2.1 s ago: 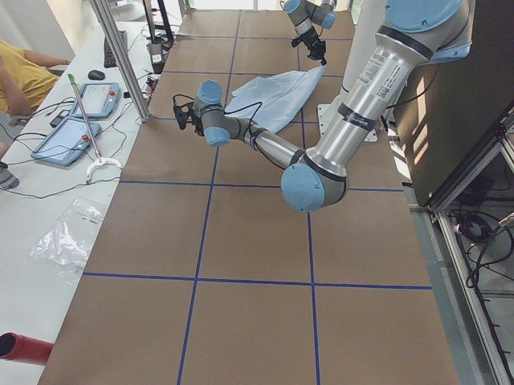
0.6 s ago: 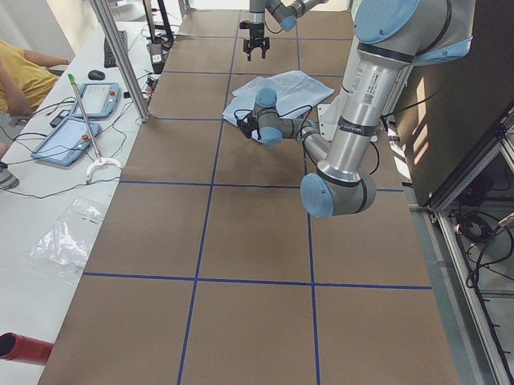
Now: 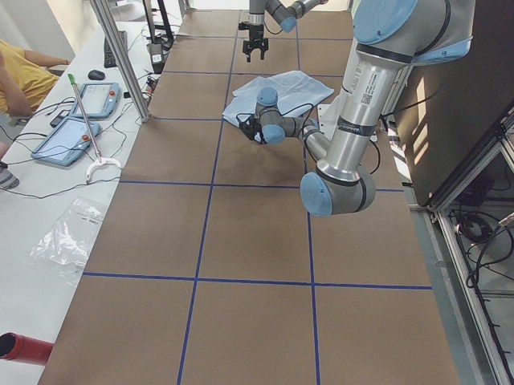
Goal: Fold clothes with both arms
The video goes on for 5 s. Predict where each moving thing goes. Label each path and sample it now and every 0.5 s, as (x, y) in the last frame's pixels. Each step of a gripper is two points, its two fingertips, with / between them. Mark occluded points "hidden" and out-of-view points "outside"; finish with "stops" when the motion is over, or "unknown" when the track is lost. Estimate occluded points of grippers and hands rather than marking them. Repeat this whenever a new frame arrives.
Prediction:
light blue shirt: (276, 101) (276, 101) (274, 104) (271, 108) (267, 111) (259, 115) (251, 118) (247, 120) stops
robot's left gripper: (262, 143)/(255, 136) (263, 144)/(256, 137) (261, 142)/(258, 139) (247, 138)/(247, 138) (205, 137)/(204, 137) (183, 136)/(183, 134) (191, 141)/(188, 133) (197, 145)/(194, 137) stops
robot's right gripper: (249, 63)/(262, 61) (249, 64)/(262, 62) (250, 66)/(262, 64) (250, 68)/(262, 65) (249, 68)/(262, 66) (250, 74)/(261, 71) (258, 88)/(270, 85) (273, 101)/(285, 98) (282, 106)/(294, 103) (284, 106)/(296, 103) (286, 105)/(298, 101)

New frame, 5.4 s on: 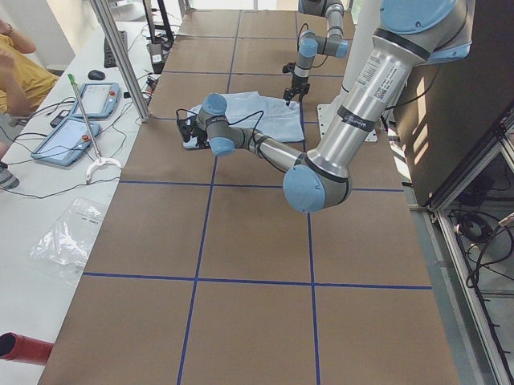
robot's left gripper: (198, 146)/(194, 138) (197, 145)/(194, 137) (197, 145)/(194, 137) (199, 142)/(195, 134) (239, 136)/(235, 128) (281, 138)/(276, 131) (295, 141)/(288, 134) (301, 141)/(294, 135) (304, 142)/(297, 136) (304, 141)/(299, 137) (302, 137)/(302, 137)

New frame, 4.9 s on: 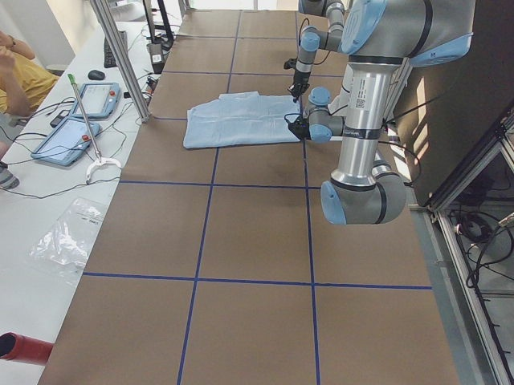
light blue shirt: (244, 120) (240, 120) (236, 120) (232, 120) (228, 120) (224, 120) (220, 120) (216, 120) (215, 120) stops
robot's left gripper: (302, 139)/(302, 139) (301, 125)/(301, 125) (278, 112)/(278, 112) (256, 108)/(256, 108) (243, 110)/(243, 110) (227, 115)/(227, 115) (206, 124)/(206, 124) (192, 133)/(192, 133) (188, 135)/(188, 135) stops
robot's right gripper: (295, 102)/(295, 102) (292, 98)/(292, 98) (275, 83)/(275, 83) (258, 76)/(258, 76) (249, 78)/(249, 78) (233, 84)/(233, 84) (212, 91)/(212, 91) (203, 96)/(203, 96) (200, 100)/(200, 99) (199, 101)/(199, 101) (195, 102)/(200, 101)

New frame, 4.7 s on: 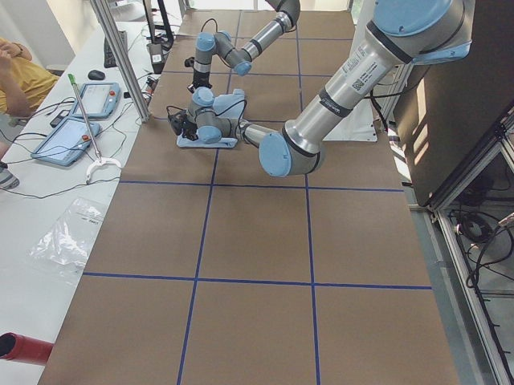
robot's left gripper: (184, 137)/(184, 137) (185, 139)/(182, 134) (181, 142)/(179, 134) (185, 165)/(186, 157) (190, 205)/(195, 191) (192, 246)/(204, 223) (185, 267)/(197, 242) (190, 272)/(202, 246) (208, 268)/(220, 242) (208, 265)/(220, 239) (208, 263)/(220, 238)
robot's right gripper: (198, 102)/(199, 102) (192, 101)/(202, 98) (190, 87)/(203, 83) (204, 66)/(214, 61) (222, 44)/(226, 38) (236, 25)/(237, 19) (244, 20)/(244, 14) (245, 16)/(245, 9) stops

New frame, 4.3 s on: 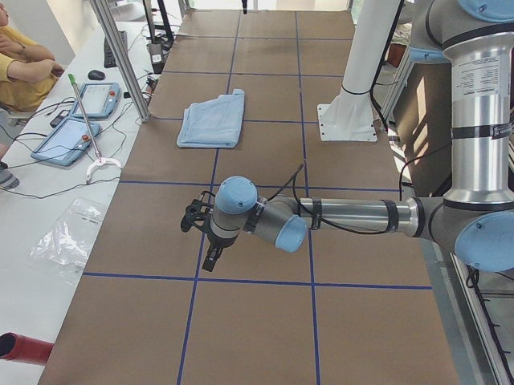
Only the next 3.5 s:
robot's left gripper: (209, 265)/(221, 240) (208, 264)/(220, 238) (207, 262)/(220, 237) (207, 259)/(220, 233) stops
robot's right gripper: (245, 15)/(245, 8) (246, 16)/(246, 9) (247, 16)/(247, 9) (250, 18)/(250, 10) (255, 17)/(257, 10) (257, 12)/(260, 6) stops

